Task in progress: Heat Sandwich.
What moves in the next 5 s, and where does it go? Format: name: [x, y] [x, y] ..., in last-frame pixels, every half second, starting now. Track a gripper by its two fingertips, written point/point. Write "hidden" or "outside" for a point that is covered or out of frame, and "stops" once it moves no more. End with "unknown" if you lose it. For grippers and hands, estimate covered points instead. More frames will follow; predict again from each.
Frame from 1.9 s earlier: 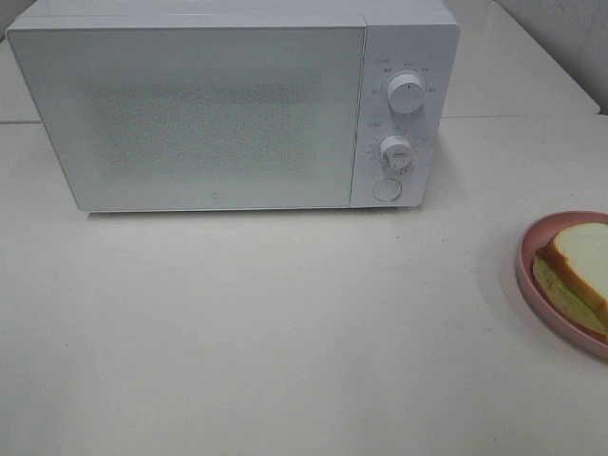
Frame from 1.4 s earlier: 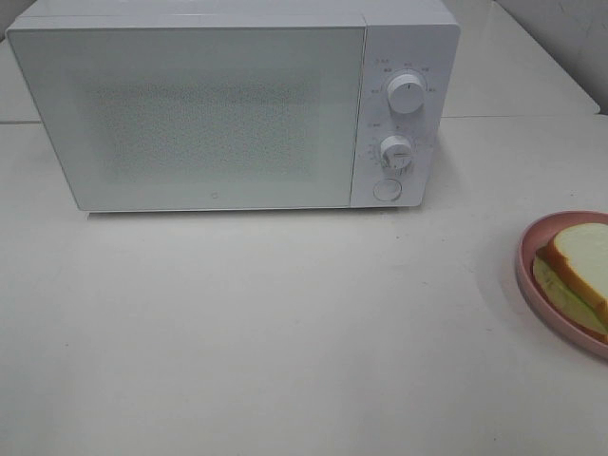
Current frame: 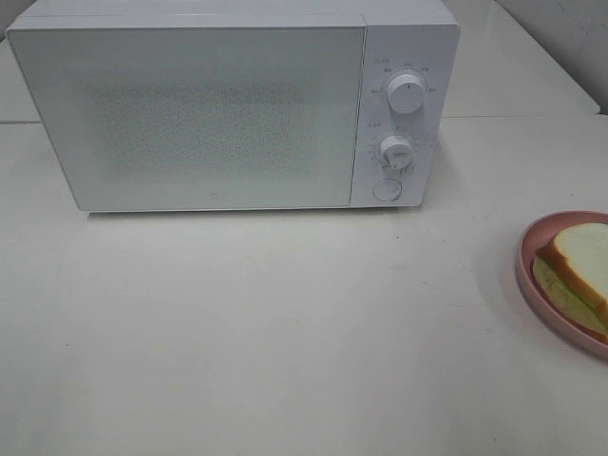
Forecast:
black robot gripper: outside outside outside [541, 109]/[549, 106] [478, 126]/[485, 123] [429, 146]/[437, 144] [402, 179]/[409, 178] [401, 190]/[407, 190] [409, 191]/[414, 193] [418, 192]/[421, 196] [416, 198]/[418, 204]

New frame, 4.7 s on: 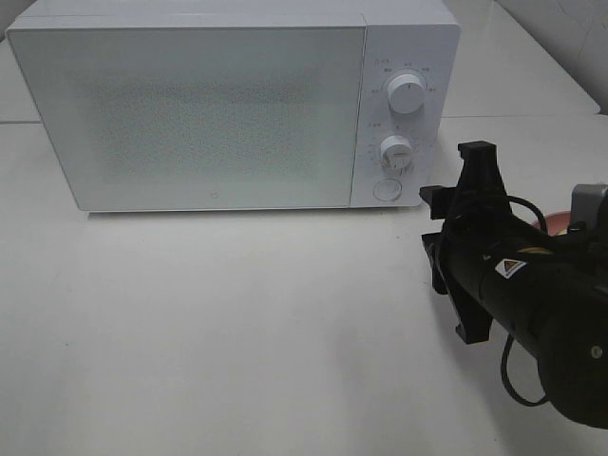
white microwave door: [201, 118] [201, 118] [201, 118] [201, 118] [201, 118] [201, 118] [201, 118] [201, 118] [201, 118] [201, 118] [185, 154]
black robot gripper: [422, 192]/[424, 198] [412, 203]/[414, 208] [402, 213]/[404, 219] [393, 208]/[395, 213] [384, 191]/[386, 197] [382, 188]/[384, 193] stops

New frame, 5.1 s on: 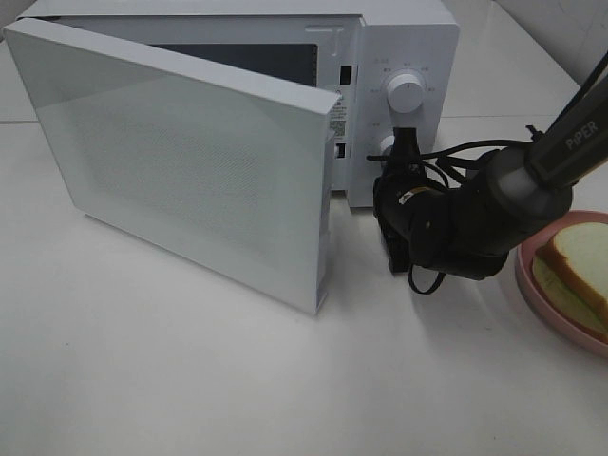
white microwave door: [181, 163] [148, 186] [116, 209] [97, 223] stops
black robot gripper: [384, 185]/[386, 191] [383, 185]/[385, 191] [382, 185]/[384, 190] [383, 181]/[385, 187] [381, 189]/[383, 194] [386, 229]/[389, 233] [407, 281]/[413, 283] [442, 306]/[458, 305] [450, 327]/[495, 314] [486, 331]/[526, 314] [505, 333]/[541, 310]

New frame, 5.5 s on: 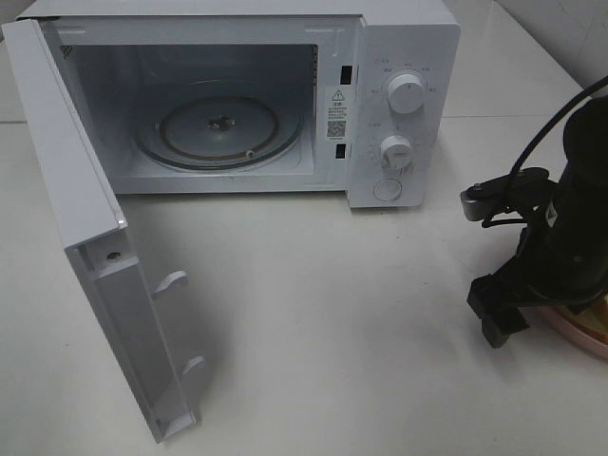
pink plate with sandwich: [599, 283] [599, 283] [599, 283] [599, 284] [601, 287] [601, 288] [603, 286] [605, 283] [606, 266] [606, 251] [573, 243]
black robot gripper: [495, 345]/[534, 317] [498, 338]/[538, 310] [497, 345]/[537, 316] [516, 335]/[538, 318] [533, 324]/[545, 314] [535, 322]/[546, 313] [542, 325]/[553, 315] [551, 328]/[562, 317] [572, 320]/[582, 310] [579, 317]/[589, 307] [558, 315]/[565, 303]

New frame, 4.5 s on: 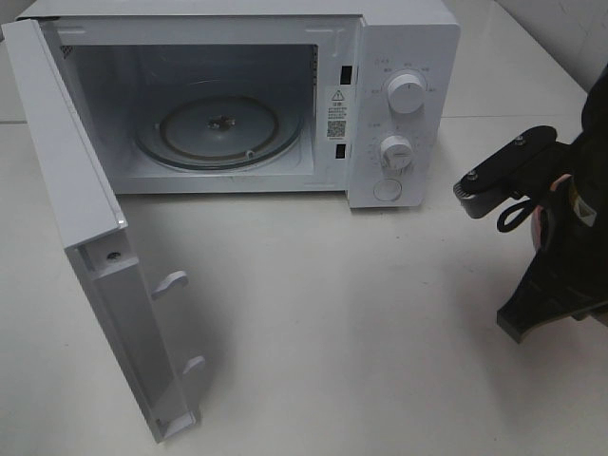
pink plate with sandwich: [606, 251] [573, 243] [531, 235] [461, 224] [403, 219] [367, 216] [337, 215] [306, 214] [265, 197] [242, 176] [228, 163]
black robot gripper: [579, 317]/[589, 307] [558, 315]/[565, 303] [535, 311]/[538, 298] [502, 300]/[504, 286] [470, 288]/[472, 274] [446, 276]/[448, 263] [424, 267]/[426, 253] [389, 261]/[391, 248] [333, 241]/[335, 229] [302, 214]/[304, 203] [280, 198]/[282, 187]

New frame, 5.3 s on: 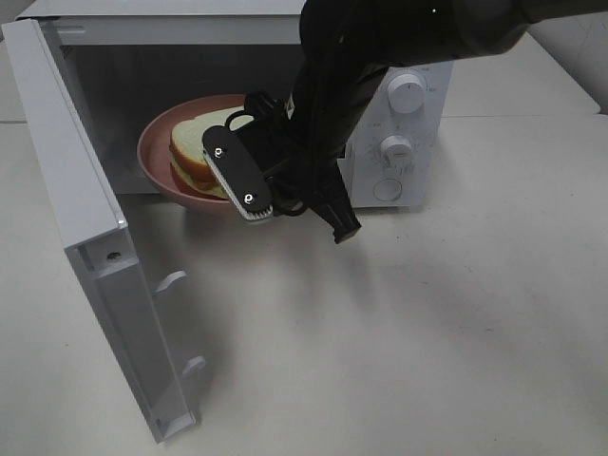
pink plate with sandwich: [221, 153] [214, 143] [219, 132] [222, 123] stops
black robot gripper: [269, 188]/[271, 178] [252, 176]/[254, 165] [246, 165]/[248, 155] [245, 157]/[247, 147] [247, 150]/[249, 140] [248, 151]/[249, 141] [246, 159]/[245, 136] [245, 165]/[244, 127] [246, 167]/[246, 127] [254, 177]/[254, 134] [275, 199]/[276, 149]

